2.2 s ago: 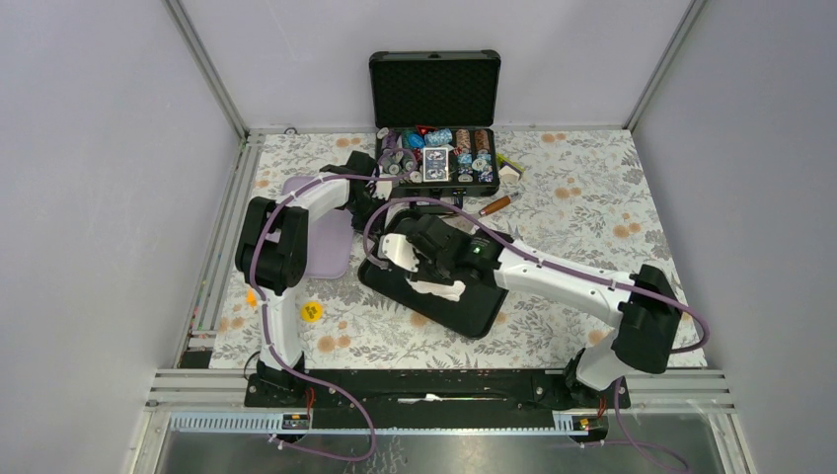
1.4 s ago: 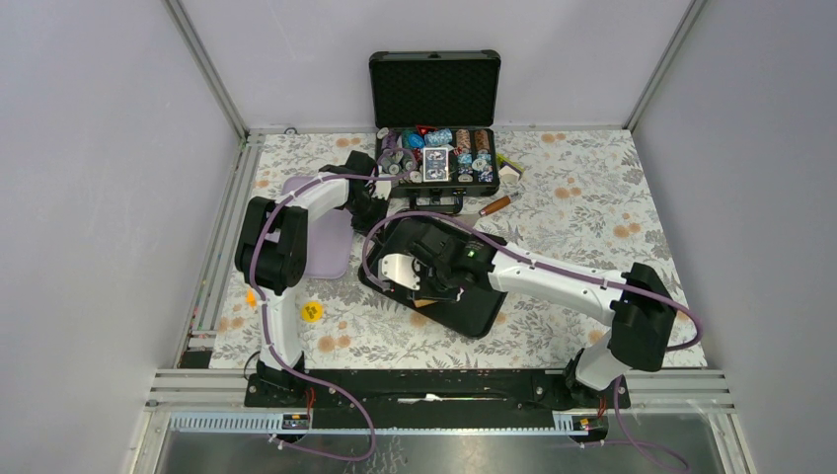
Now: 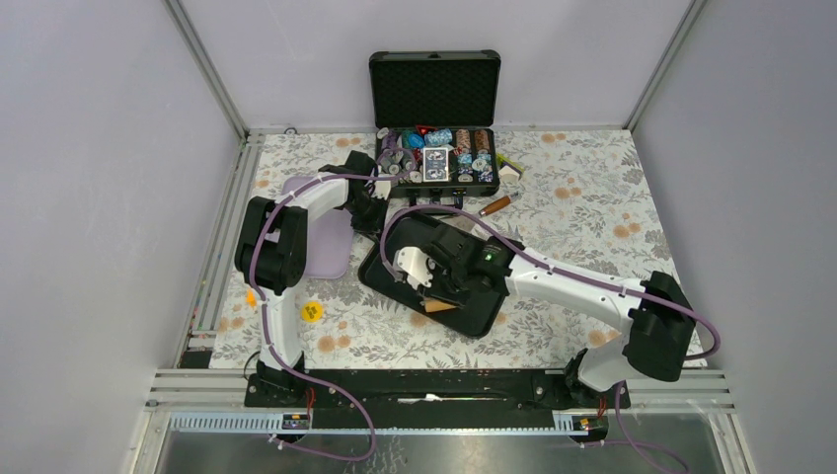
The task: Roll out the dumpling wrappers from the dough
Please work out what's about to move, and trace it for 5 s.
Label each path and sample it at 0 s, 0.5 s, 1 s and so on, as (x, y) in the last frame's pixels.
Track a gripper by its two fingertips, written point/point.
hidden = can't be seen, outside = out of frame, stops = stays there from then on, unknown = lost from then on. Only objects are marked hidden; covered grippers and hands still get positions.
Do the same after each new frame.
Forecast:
wooden roller: (438, 295) (432, 260) (428, 282) (430, 282) (433, 287) (433, 281) hidden hidden hidden hidden hidden
robot's right gripper: (446, 303)/(448, 291) (439, 267)/(442, 255) (443, 286)/(442, 274) (446, 285)/(445, 273) (444, 283)/(443, 271) (447, 283)/(447, 271) (435, 272)/(435, 260) (459, 296)/(457, 284) (441, 277)/(441, 265) (461, 300)/(460, 288) (448, 284)/(448, 272)

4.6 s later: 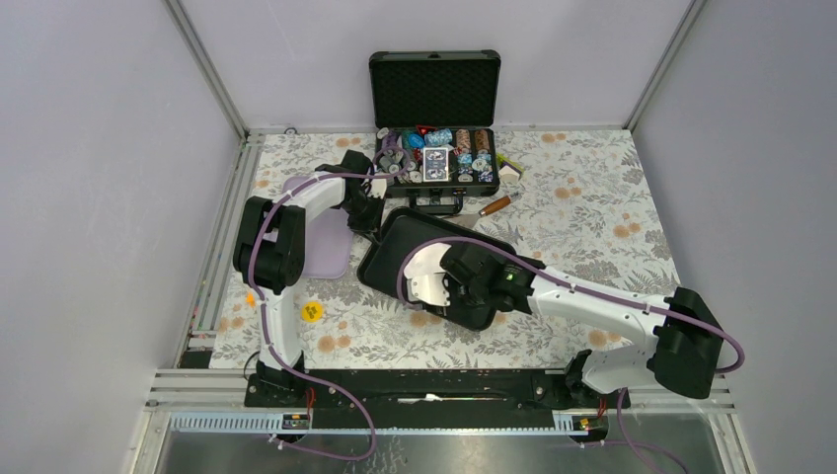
robot's right gripper: (462, 300)/(460, 288) (445, 280)/(445, 268) (458, 303)/(456, 291) (447, 297)/(446, 285) (442, 292)/(441, 280) (435, 284)/(434, 272) (444, 296)/(442, 284) (444, 293)/(442, 281) (426, 279)/(422, 268) (448, 293)/(442, 282) (427, 251)/(426, 239)

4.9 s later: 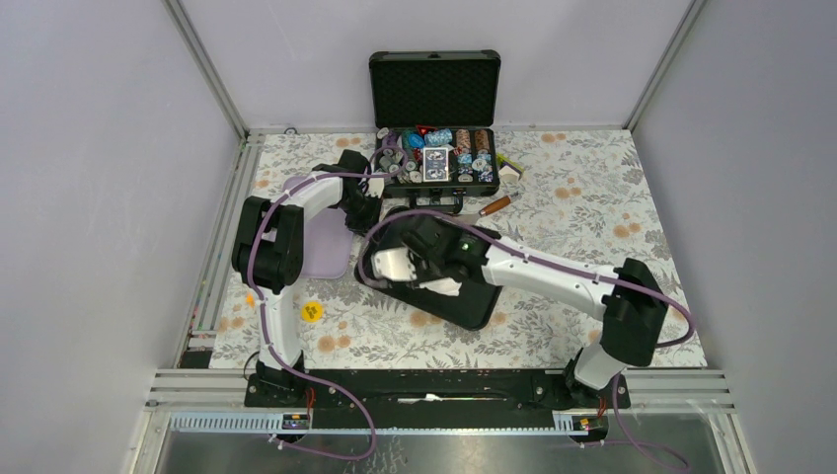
wooden roller: hidden (424, 254) hidden hidden (430, 284) (430, 285) (429, 286) (432, 291) (435, 299) (425, 292) (438, 306)
robot's right gripper: (435, 266)/(433, 254) (432, 265)/(430, 254) (448, 291)/(445, 279) (463, 311)/(458, 300) (444, 294)/(440, 283) (464, 315)/(458, 304) (450, 302)/(445, 291) (446, 299)/(441, 288) (453, 307)/(446, 297) (435, 291)/(429, 281) (459, 315)/(451, 305)

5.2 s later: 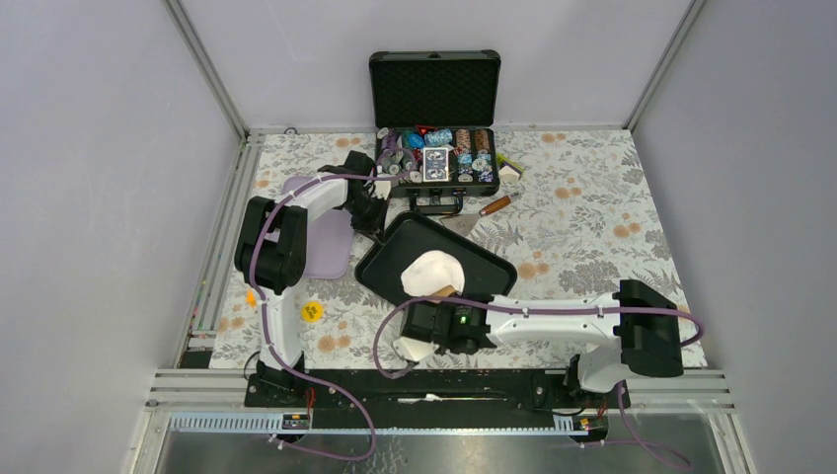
wooden roller: (442, 308) (440, 286) (438, 263) hidden hidden (531, 210) (538, 218) (541, 222) (541, 227) stops
metal ring cutter: hidden hidden hidden hidden hidden (371, 206) (371, 206) (370, 206) (377, 202) (407, 221) (443, 272)
robot's left gripper: (381, 242)/(382, 242) (381, 242)/(382, 242) (381, 242)/(382, 242) (365, 234)/(392, 240) (321, 196)/(353, 201) (331, 194)/(357, 196) (349, 204)/(365, 205) (358, 203)/(358, 203) (361, 194)/(361, 194) (406, 215)/(406, 215) (435, 265)/(435, 265)
robot's right gripper: (461, 310)/(454, 299) (471, 290)/(466, 279) (454, 271)/(451, 261) (473, 216)/(480, 205) (516, 211)/(526, 205) (529, 216)/(538, 216) (544, 220)/(551, 225) (549, 224)/(558, 232) (558, 230)/(586, 245) (569, 207)/(601, 218) (547, 207)/(574, 210)

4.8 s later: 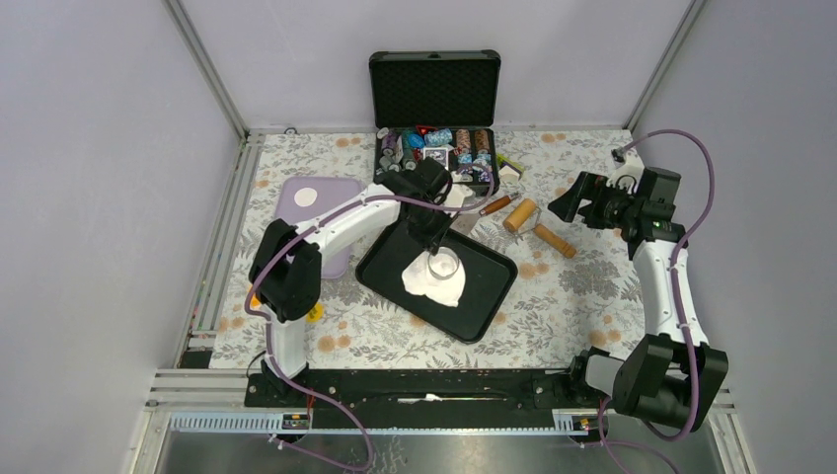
metal ring cutter: (443, 264) (443, 287) stops
robot's left gripper: (436, 252)/(436, 252) (438, 275)/(438, 275) (441, 269)/(441, 270) (439, 272)/(439, 272) (431, 265)/(442, 277) (409, 228)/(409, 229) (434, 272)/(434, 272) (438, 276)/(438, 276) (438, 280)/(438, 280) stops
robot's right gripper: (550, 204)/(578, 209) (546, 207)/(573, 210) (546, 208)/(572, 210) (546, 208)/(573, 210) (546, 208)/(572, 209) (488, 228)/(490, 227) (455, 258)/(455, 258) (448, 280)/(448, 280) stops

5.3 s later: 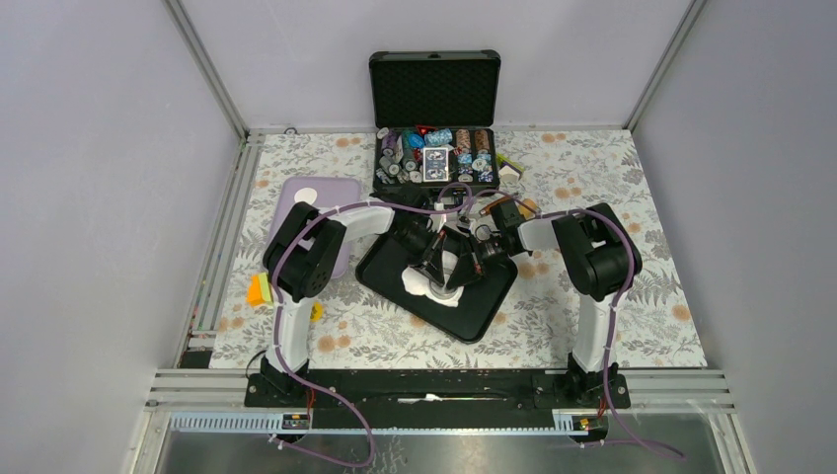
robot's right gripper: (448, 286)/(448, 286) (448, 285)/(448, 285) (448, 283)/(448, 283) (446, 272)/(446, 272) (441, 264)/(441, 264) (442, 270)/(442, 270) stops

